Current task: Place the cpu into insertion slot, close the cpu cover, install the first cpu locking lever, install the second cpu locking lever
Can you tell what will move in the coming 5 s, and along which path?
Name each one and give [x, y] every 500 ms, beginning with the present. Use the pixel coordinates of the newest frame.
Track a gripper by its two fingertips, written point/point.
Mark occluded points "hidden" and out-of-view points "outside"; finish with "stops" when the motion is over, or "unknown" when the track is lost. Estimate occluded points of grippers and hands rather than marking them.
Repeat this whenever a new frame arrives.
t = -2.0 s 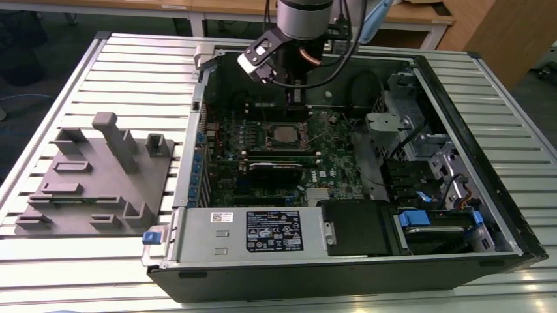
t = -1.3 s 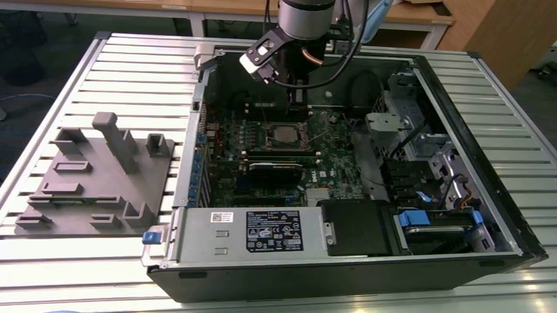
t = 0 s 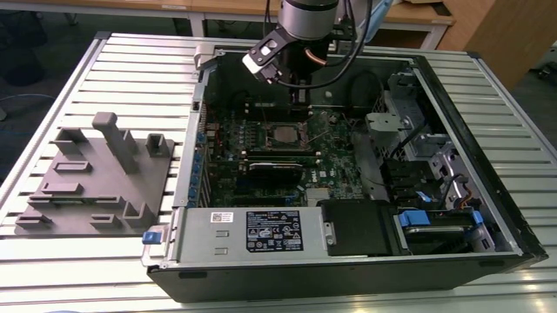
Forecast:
gripper: [294, 117]/[294, 117] [295, 117]/[295, 117] [295, 117]/[295, 117] [295, 117]/[295, 117] [299, 117]/[299, 117] [304, 117]/[304, 117] [310, 118]/[310, 117] [314, 118]/[314, 118] stops

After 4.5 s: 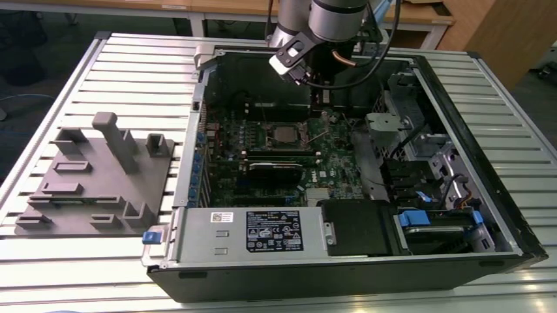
gripper: [314, 117]/[314, 117] [316, 118]/[316, 117] [320, 118]/[320, 117] [325, 118]/[325, 118] [329, 118]/[329, 118] [334, 118]/[334, 118] [336, 118]/[336, 118] [338, 118]/[338, 118] [337, 121]/[337, 120] stops

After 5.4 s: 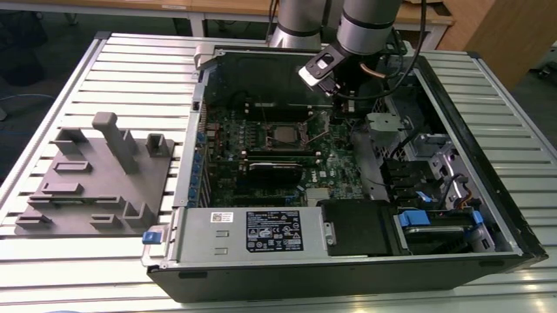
metal CPU socket cover: [317, 127] [315, 127] [313, 125] [309, 124] [304, 123] [295, 127] [286, 132] stops
gripper: [335, 124]/[335, 124] [331, 124]/[331, 124] [327, 124]/[327, 124] [322, 124]/[322, 124] [316, 124]/[316, 124] [310, 124]/[310, 124] [307, 124]/[307, 124] stops

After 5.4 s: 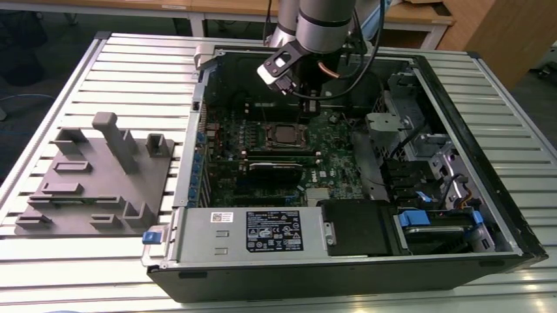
gripper: [302, 124]/[302, 124] [300, 124]/[300, 124] [294, 125]/[294, 125] [292, 128]/[292, 128] [288, 130]/[288, 129] stops

